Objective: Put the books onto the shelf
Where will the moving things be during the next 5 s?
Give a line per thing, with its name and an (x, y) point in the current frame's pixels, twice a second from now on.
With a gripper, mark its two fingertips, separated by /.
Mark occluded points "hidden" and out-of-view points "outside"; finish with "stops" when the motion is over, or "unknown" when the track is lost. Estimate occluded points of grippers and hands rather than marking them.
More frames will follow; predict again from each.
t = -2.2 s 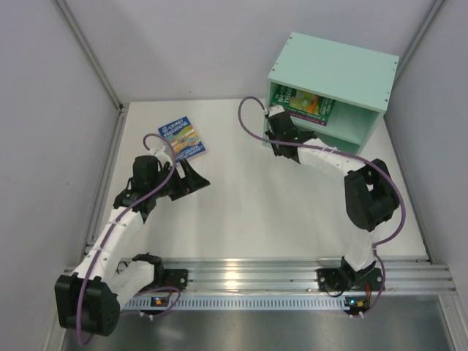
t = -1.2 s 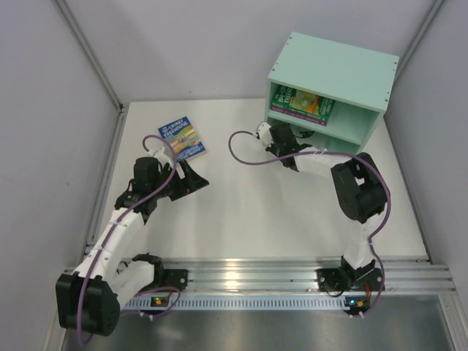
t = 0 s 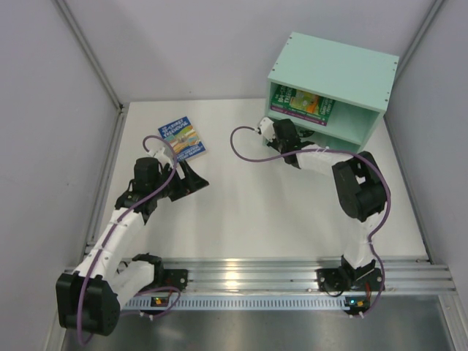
blue Treehouse book: (182, 139) (182, 139) (182, 139) (182, 139) (182, 139) (182, 139) (182, 139) (182, 139) (182, 139) (187, 159) (194, 190)
robot's left gripper: (192, 189)/(207, 182) (192, 190)/(207, 183) (192, 190)/(207, 183) (192, 190)/(207, 183) (193, 191)/(208, 183) (193, 190)/(209, 183) (195, 190)/(210, 183) (184, 166)/(200, 155) (156, 108)/(174, 101) (163, 130)/(178, 125) (173, 188)/(189, 183)
robot's right gripper: (288, 143)/(288, 143) (288, 143)/(288, 143) (284, 145)/(284, 145) (286, 147)/(286, 147) (288, 146)/(288, 146) (288, 146)/(288, 146) (289, 145)/(289, 145) (277, 155)/(278, 155) (259, 165)/(262, 163) (259, 168)/(262, 166) (268, 199)/(270, 199)

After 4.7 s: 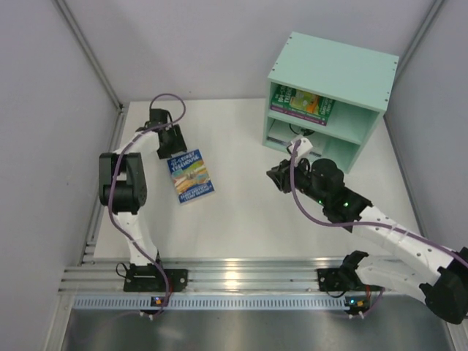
blue Treehouse book: (191, 176) (196, 202) (203, 212) (213, 197) (218, 187) (217, 189) (233, 198) (244, 202) (246, 206) (241, 208) (235, 209)
robot's left gripper: (172, 156)/(186, 151) (163, 195)/(180, 189) (174, 199)/(182, 196) (204, 213)/(208, 211) (201, 180)/(220, 176) (198, 171)/(211, 171) (194, 198)/(205, 196) (202, 204)/(217, 198) (216, 218)/(233, 210) (224, 208)/(226, 208) (217, 205)/(218, 205)
robot's right gripper: (267, 172)/(271, 169) (242, 229)/(242, 229) (218, 242)/(218, 242) (246, 186)/(246, 186) (253, 180)/(266, 183) (238, 206)/(248, 212) (237, 184)/(247, 191) (246, 184)/(259, 186) (250, 198)/(263, 197) (249, 217)/(262, 216) (248, 212)/(263, 213)

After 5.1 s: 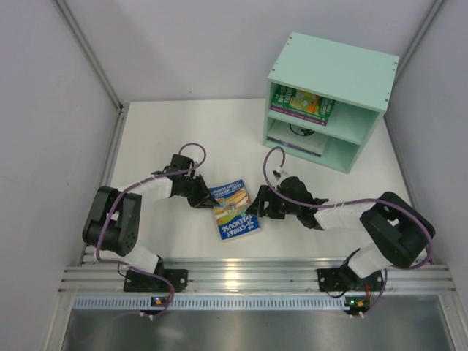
blue Treehouse book: (234, 210) (233, 210) (239, 206) (258, 166) (261, 156) (261, 160) (264, 171) (264, 176) (276, 155) (294, 136) (308, 123)
robot's left gripper: (216, 206)/(217, 205) (215, 207)/(216, 206) (203, 208)/(216, 201) (203, 160)/(217, 153) (235, 169)/(244, 162) (241, 168)/(243, 165) (244, 175)/(245, 173) (243, 178)/(244, 176) (205, 142)/(217, 131) (199, 158)/(214, 148) (199, 159)/(213, 150)
robot's right gripper: (247, 211)/(261, 212) (237, 210)/(246, 212) (243, 213)/(245, 214) (264, 166)/(266, 168) (267, 163)/(269, 165) (266, 167)/(267, 169) (271, 171)/(275, 175) (277, 174)/(278, 175) (282, 159)/(284, 162) (303, 136)/(304, 139) (314, 126)/(315, 129)

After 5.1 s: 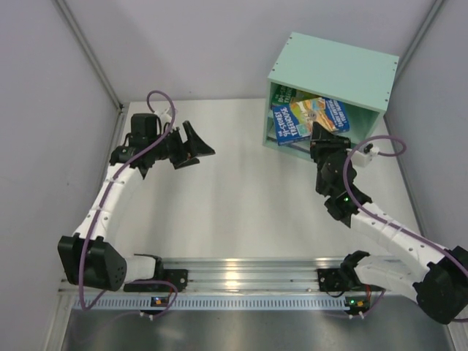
blue Treehouse book: (311, 120) (314, 113) (312, 106) (309, 100) (306, 98) stops
robot's left gripper: (199, 160)/(213, 151) (200, 165)/(214, 155) (202, 165)/(215, 156) (206, 166)/(219, 158) (207, 169)/(220, 161) (207, 170)/(221, 162) (206, 171)/(219, 164) stops
robot's right gripper: (317, 123)/(317, 127) (319, 117)/(319, 121) (317, 111)/(316, 114) (315, 103)/(315, 107) (312, 96)/(312, 100) (310, 96)/(310, 108) (301, 97)/(303, 112) (299, 102)/(302, 117) (300, 105)/(301, 109) stops

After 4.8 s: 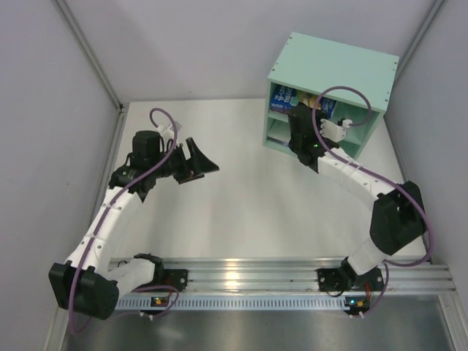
robot's right gripper: (302, 105)/(302, 110) (303, 103)/(303, 108) (297, 102)/(298, 114) (290, 102)/(296, 117) (290, 108)/(298, 114) (311, 114)/(322, 119) (317, 124)/(325, 126) (321, 119)/(327, 120) (318, 115)/(324, 116) (313, 115)/(318, 116) (302, 116)/(306, 116)

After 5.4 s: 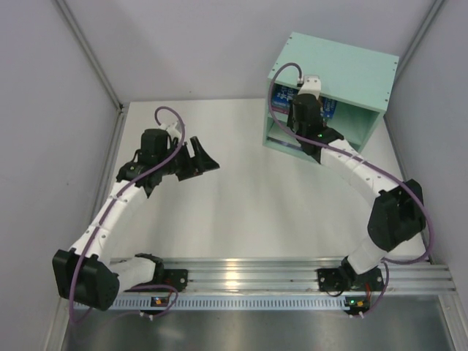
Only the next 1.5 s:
robot's left gripper: (202, 172)/(218, 165) (202, 171)/(218, 165) (201, 171)/(217, 165) (196, 154)/(216, 152)
robot's right gripper: (294, 111)/(295, 111) (284, 106)/(285, 106) (281, 105)/(282, 105) (274, 118)/(300, 120)

